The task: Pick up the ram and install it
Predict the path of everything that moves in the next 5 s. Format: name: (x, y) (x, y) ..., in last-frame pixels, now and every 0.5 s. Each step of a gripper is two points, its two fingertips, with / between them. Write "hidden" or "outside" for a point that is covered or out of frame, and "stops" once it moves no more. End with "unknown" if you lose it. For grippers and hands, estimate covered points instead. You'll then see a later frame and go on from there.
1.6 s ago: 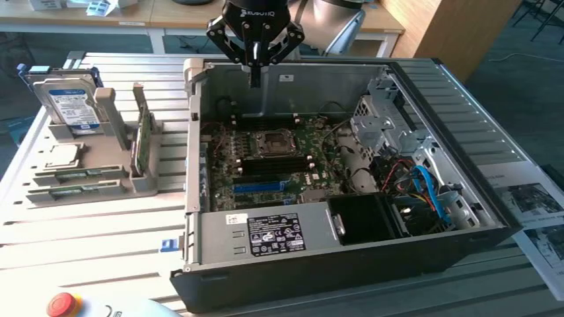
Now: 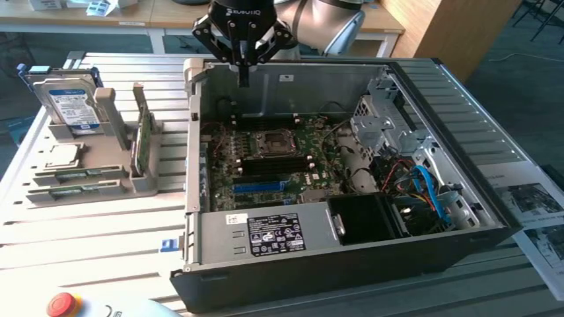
gripper: (241, 85)/(241, 85) (235, 85)/(235, 85) (230, 84)/(229, 84) (224, 84)/(224, 84) (217, 83)/(217, 83) (210, 83)/(210, 83) (203, 82)/(202, 82) (195, 82)/(195, 82) (187, 81)/(187, 81) (179, 81)/(179, 81) (171, 81)/(171, 81)

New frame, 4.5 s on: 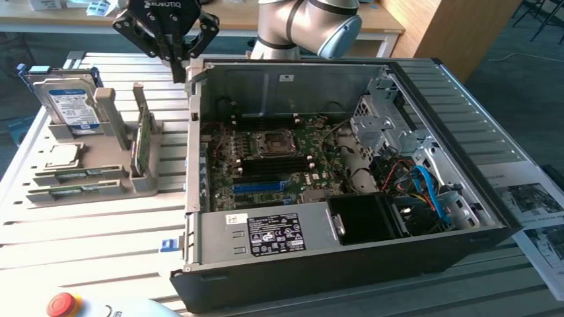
gripper: (179, 81)/(179, 81) (171, 81)/(171, 81) (162, 81)/(162, 81) (153, 80)/(153, 80) (144, 80)/(144, 80) (134, 80)/(134, 80) (124, 80)/(123, 80) (114, 80)/(113, 80) (103, 80)/(103, 80) (93, 80)/(93, 80) (83, 80)/(83, 80)

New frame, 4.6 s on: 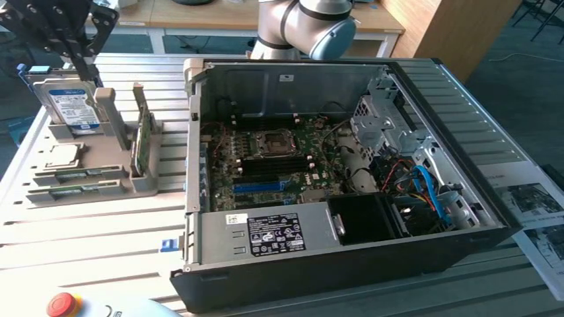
gripper: (91, 80)/(91, 80) (81, 80)/(81, 80) (70, 79)/(70, 79) (59, 79)/(59, 79) (48, 79)/(48, 79) (38, 79)/(38, 79) (32, 79)/(32, 79) (32, 80)/(31, 79) (31, 80)/(31, 80) (30, 82)/(29, 82) (28, 84)/(28, 84)

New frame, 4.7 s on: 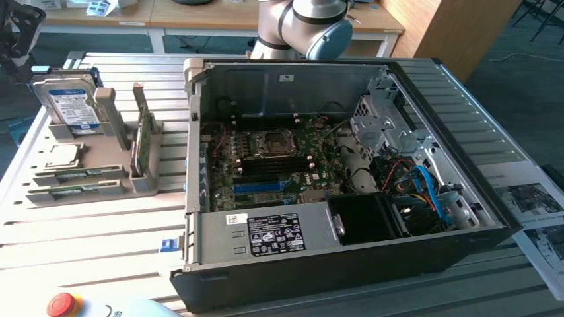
gripper: (29, 83)/(29, 83) (27, 85)/(27, 85) (26, 87)/(25, 87) (24, 88)/(24, 88) (24, 89)/(24, 89) (24, 89)/(24, 89) (24, 89)/(24, 89) (23, 91)/(23, 91) stops

